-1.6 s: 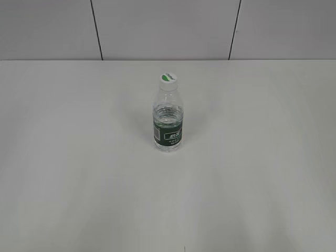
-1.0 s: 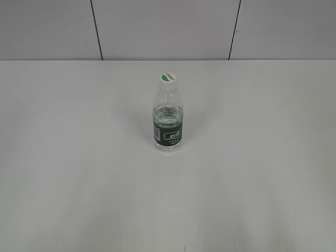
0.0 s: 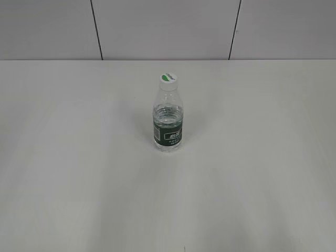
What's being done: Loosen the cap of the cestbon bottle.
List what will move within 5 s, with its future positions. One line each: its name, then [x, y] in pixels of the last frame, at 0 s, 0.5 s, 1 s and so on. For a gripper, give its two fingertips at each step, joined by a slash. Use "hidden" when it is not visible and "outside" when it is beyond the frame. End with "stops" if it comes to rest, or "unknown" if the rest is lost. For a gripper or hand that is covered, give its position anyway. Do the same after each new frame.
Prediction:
robot's left gripper: outside outside outside/[18, 21] [76, 74]/[90, 79] [123, 95]/[130, 103] [136, 111]/[138, 121] [140, 114]/[142, 124] [158, 111]/[162, 128] [171, 110]/[177, 126] [174, 115]/[181, 131] [178, 120]/[183, 135]

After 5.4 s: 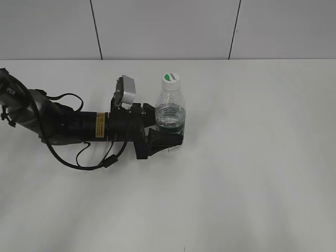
clear water bottle with green label and white cap: [170, 115] [174, 120] [174, 119] [174, 120] [175, 121] stops
robot's left gripper: [179, 122]/[183, 137] [187, 126]/[191, 141] [187, 126]/[191, 139] [187, 127]/[191, 139] [188, 128]/[191, 141] [188, 132]/[191, 145] stops
robot's right gripper: outside outside outside outside outside [325, 40]/outside [245, 42]/[274, 50] [180, 56]/[207, 61] [170, 67]/[198, 71] [165, 69]/[193, 74] [159, 84]/[187, 88]

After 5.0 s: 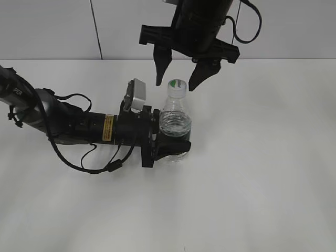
robot's left gripper: [188, 132]/[191, 146] [188, 132]/[191, 146] [188, 132]/[191, 146] [188, 132]/[191, 146] [188, 133]/[190, 147] [188, 133]/[190, 147] [188, 135]/[190, 150] [188, 135]/[190, 149] [189, 137]/[190, 151] [189, 139]/[190, 153] [189, 140]/[190, 155]
robot's right gripper: [159, 84]/[187, 88] [160, 87]/[185, 90] [165, 88]/[182, 90] [165, 90]/[181, 89] [168, 91]/[181, 86] [171, 93]/[178, 84] [175, 93]/[179, 83] [180, 93]/[179, 81] [181, 94]/[180, 79] [180, 97]/[179, 77] [175, 90]/[178, 71]

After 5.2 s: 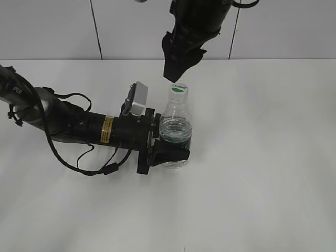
robot's right gripper: [172, 79]/[181, 61] [166, 69]/[192, 65] [165, 70]/[193, 72] [165, 94]/[193, 95] [165, 94]/[193, 96] [167, 94]/[191, 95] [167, 94]/[191, 95] [167, 88]/[187, 89] stops

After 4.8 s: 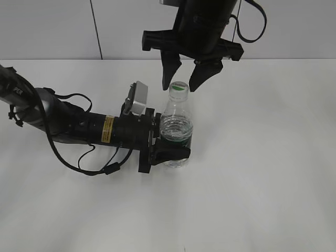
robot's right gripper: [165, 88]/[188, 89] [165, 89]/[188, 90] [165, 92]/[187, 92] [167, 93]/[184, 93] [169, 97]/[180, 89] [172, 98]/[176, 87] [175, 98]/[175, 86] [176, 98]/[176, 86] [176, 100]/[176, 84] [170, 92]/[176, 73] [161, 76]/[181, 65]

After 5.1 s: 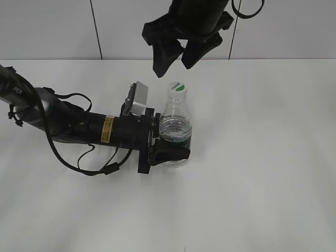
robot's right gripper: [160, 75]/[183, 66] [161, 77]/[188, 75] [163, 86]/[191, 85] [165, 89]/[192, 88] [162, 96]/[189, 95] [160, 93]/[187, 92] [160, 93]/[187, 92] [161, 91]/[186, 90] [161, 91]/[186, 90] [164, 95]/[187, 94] [168, 94]/[184, 92]

